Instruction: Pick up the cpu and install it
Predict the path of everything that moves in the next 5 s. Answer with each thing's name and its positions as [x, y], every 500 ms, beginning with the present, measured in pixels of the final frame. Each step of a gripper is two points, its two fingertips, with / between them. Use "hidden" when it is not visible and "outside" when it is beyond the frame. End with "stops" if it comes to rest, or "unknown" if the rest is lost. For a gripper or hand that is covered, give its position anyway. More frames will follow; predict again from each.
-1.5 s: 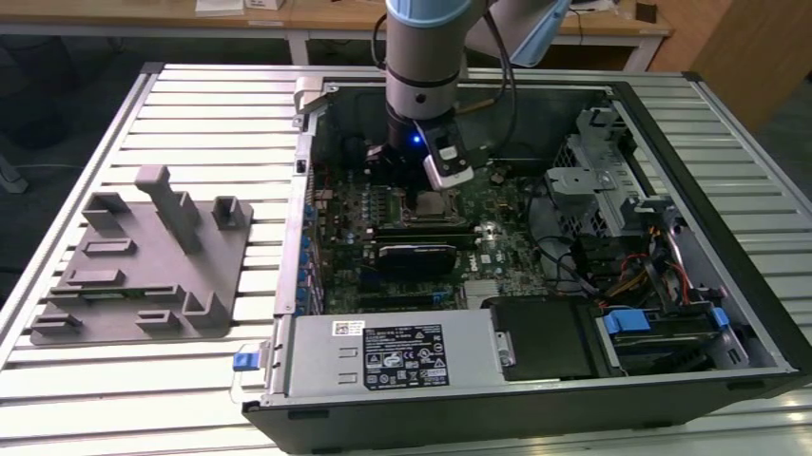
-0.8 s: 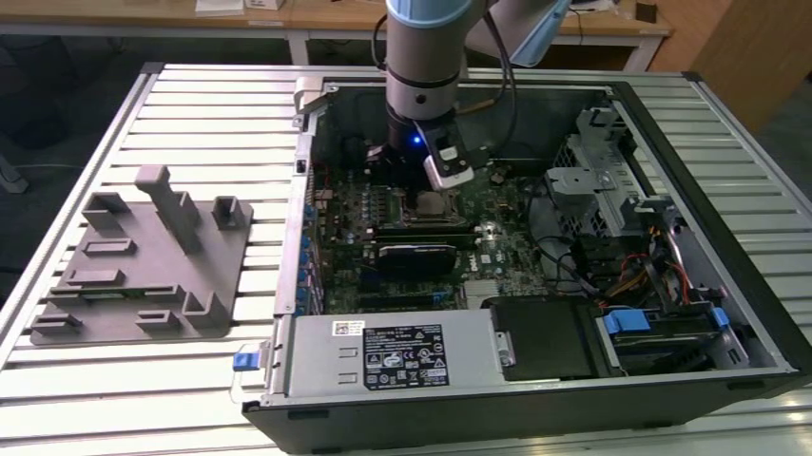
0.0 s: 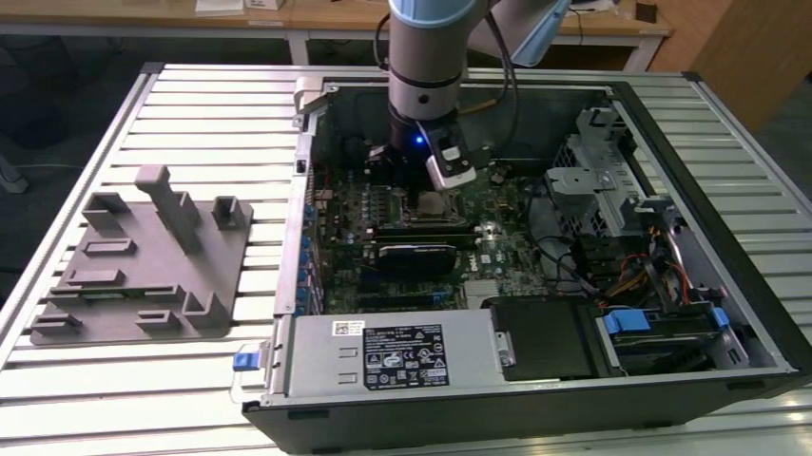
gripper: [412, 202]/[411, 202] [413, 202]/[413, 202] [414, 202]/[413, 202] [414, 200]/[413, 200] [414, 197]/[414, 197] [415, 191]/[414, 191] [415, 186]/[415, 186] [415, 185]/[415, 185] [416, 185]/[416, 185] [422, 185]/[422, 185] [429, 185]/[428, 185]

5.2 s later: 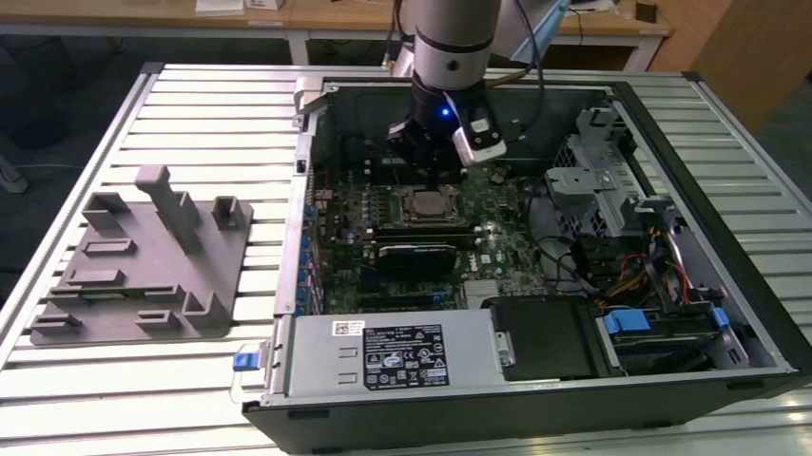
gripper: [431, 185]/[431, 185] [432, 185]/[431, 185] [432, 182]/[432, 182] [432, 180]/[432, 180] [432, 179]/[432, 179] [432, 179]/[431, 179] [428, 179]/[427, 179] [420, 179]/[420, 179] [412, 179]/[412, 179] [403, 179]/[402, 179] [394, 180]/[394, 180]

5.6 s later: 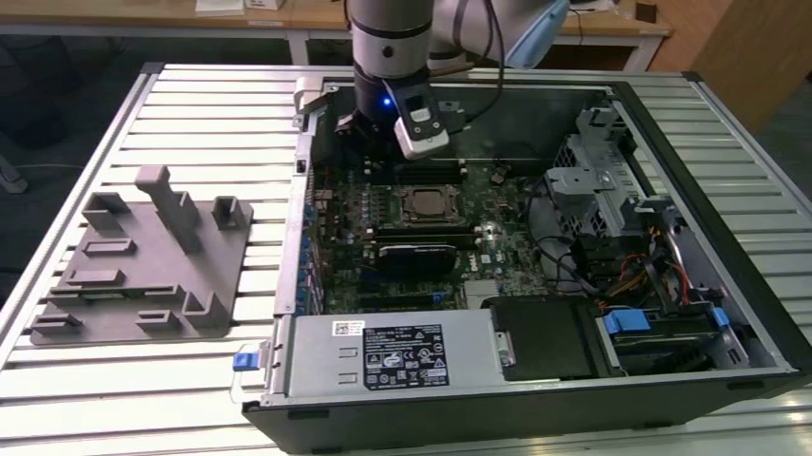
thin metal CPU socket lever: [395, 172] [395, 172] [395, 172] [395, 172] [395, 172] [396, 172] [397, 171] [399, 171] [406, 170] [416, 174] [422, 177]
gripper: [387, 179]/[386, 179] [383, 176]/[383, 176] [381, 171]/[381, 171] [380, 165]/[379, 165] [379, 160]/[379, 160] [379, 159]/[379, 159] [382, 159]/[381, 159] [389, 159]/[388, 159] [398, 159]/[397, 158] [408, 158]/[407, 158] [410, 158]/[410, 158]

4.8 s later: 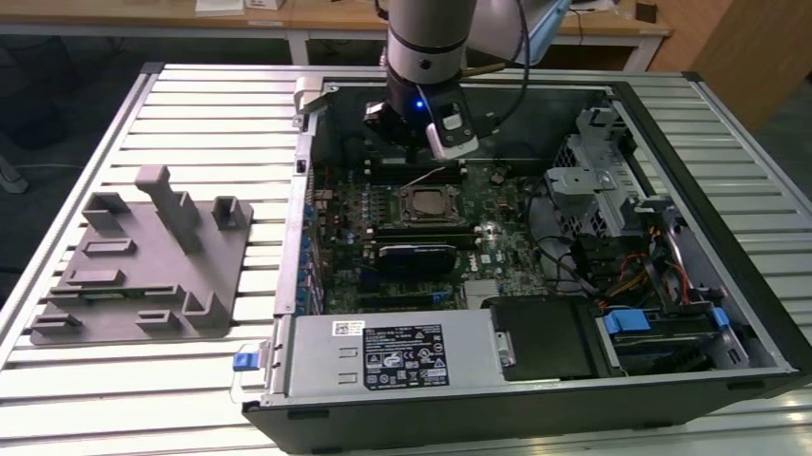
gripper: [410, 158]/[409, 158] [410, 158]/[410, 158] [412, 159]/[411, 159] [413, 161]/[413, 160] [416, 163]/[415, 163] [416, 163]/[415, 163] [416, 164]/[416, 164] [418, 165]/[418, 165] [421, 167]/[421, 167] stops

